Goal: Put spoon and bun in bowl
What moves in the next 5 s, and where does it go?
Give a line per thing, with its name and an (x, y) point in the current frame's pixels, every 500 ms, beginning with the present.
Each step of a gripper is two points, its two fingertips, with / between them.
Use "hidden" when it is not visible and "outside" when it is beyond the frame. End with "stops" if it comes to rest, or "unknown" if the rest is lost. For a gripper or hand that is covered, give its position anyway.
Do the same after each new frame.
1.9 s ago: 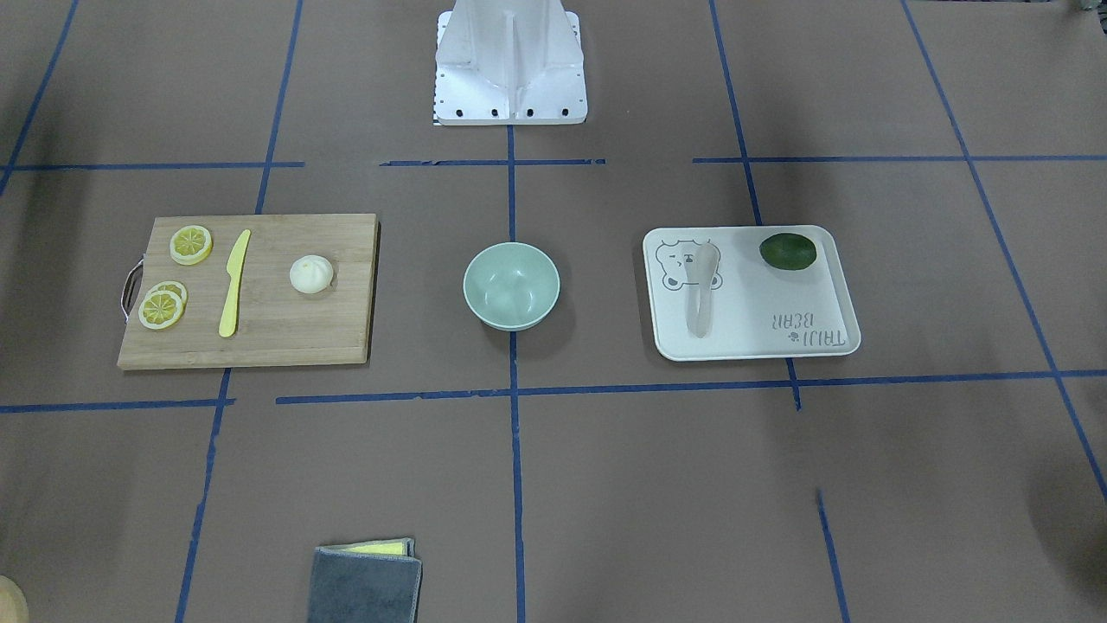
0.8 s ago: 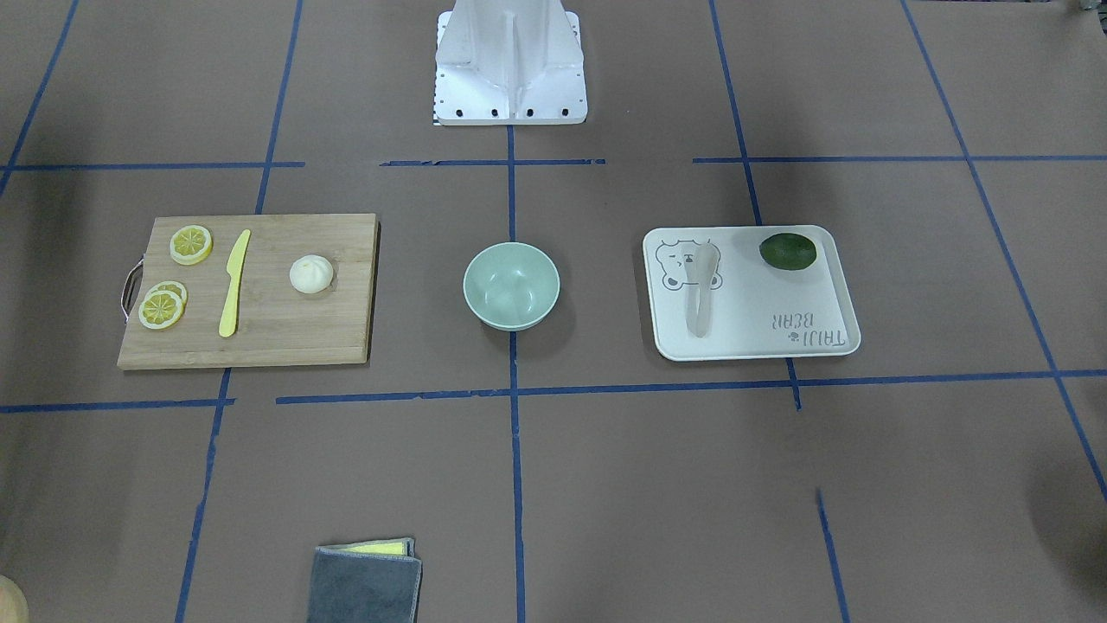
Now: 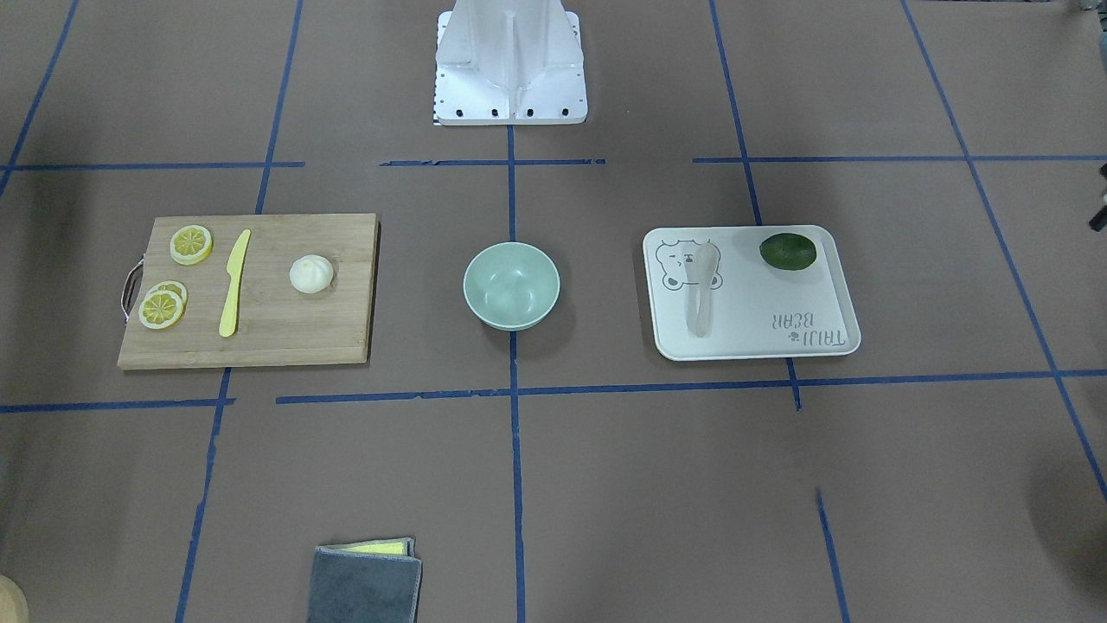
white spoon: (701, 287) (701, 287) (701, 287) (701, 287) (696, 288) (666, 291) (636, 293) (592, 293) (543, 291) (531, 294) (530, 298)
robot's left gripper: (1087, 299)/(1007, 254) (903, 309)/(837, 271) (787, 324)/(729, 309) (741, 318)/(695, 309) (723, 316)/(694, 310) (705, 312)/(695, 310) (647, 310)/(635, 310) (584, 312)/(574, 317) (541, 299)/(532, 304) (551, 290)/(522, 302) (650, 279)/(583, 281)

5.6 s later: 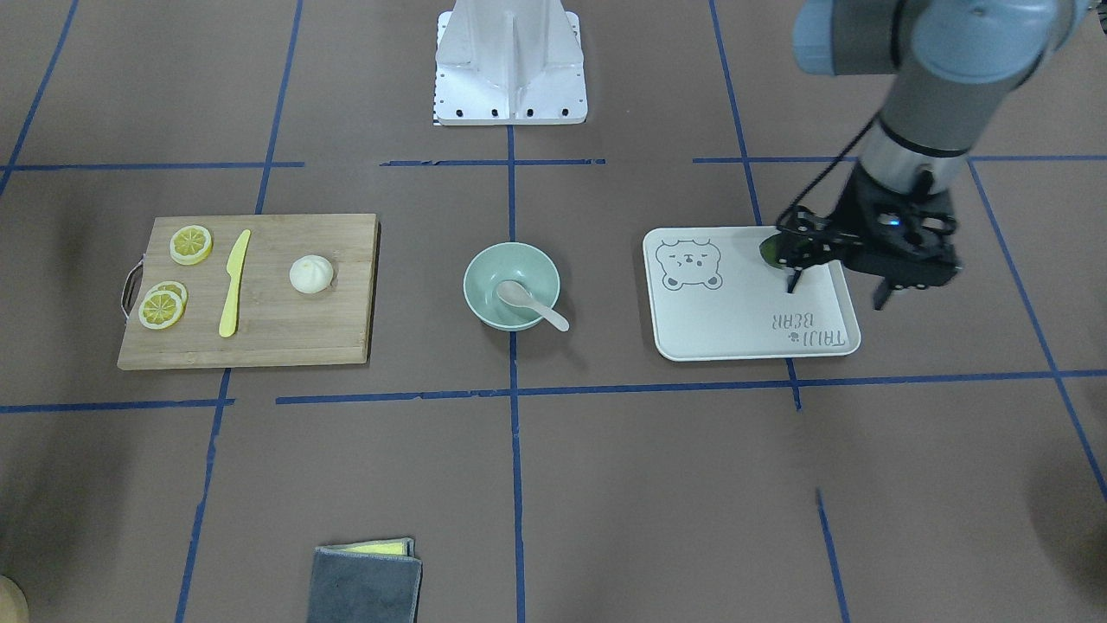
round white bun: (311, 273) (311, 273) (311, 273) (311, 273) (311, 273) (311, 273) (318, 272) (355, 270) (436, 280) (499, 288) (497, 292)
robot's left gripper: (943, 322)/(857, 302) outside outside outside stops
robot's right gripper: outside (174, 275)/(95, 288) (274, 268)/(202, 275) (319, 258)/(252, 264) (335, 260)/(278, 265) (341, 272)/(287, 277) (325, 279)/(302, 281) (357, 270)/(348, 271) (461, 279)/(455, 280) (507, 290)/(499, 290) (532, 285)/(475, 284)

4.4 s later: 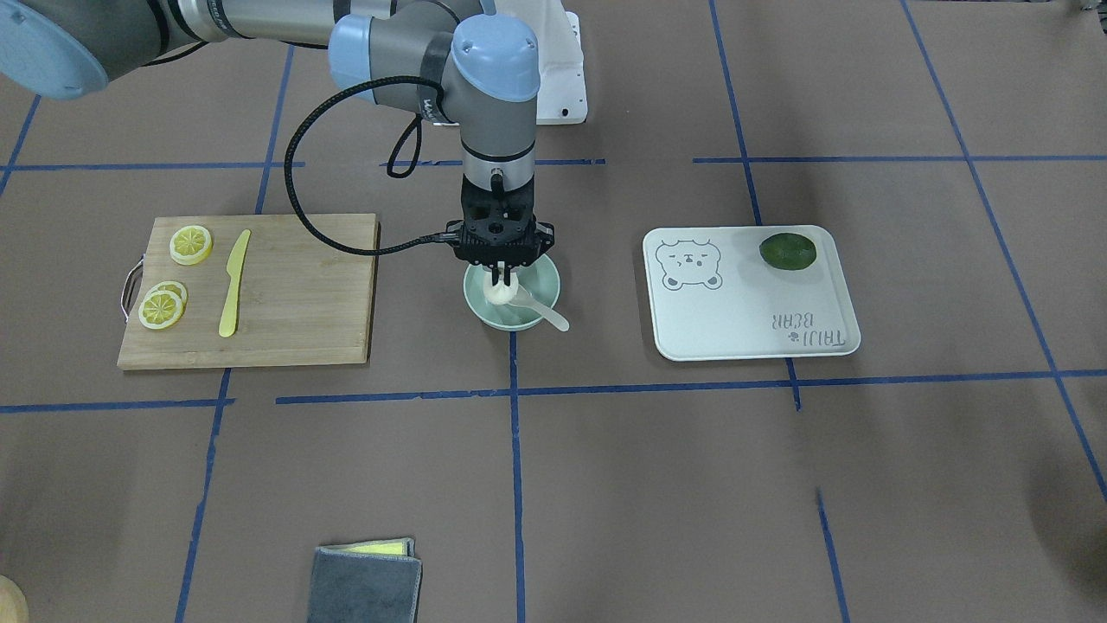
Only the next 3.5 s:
robot's right gripper: (504, 291)/(498, 290) (528, 287)/(482, 286) (477, 306)/(404, 310) (210, 352)/(120, 376) outside outside outside outside

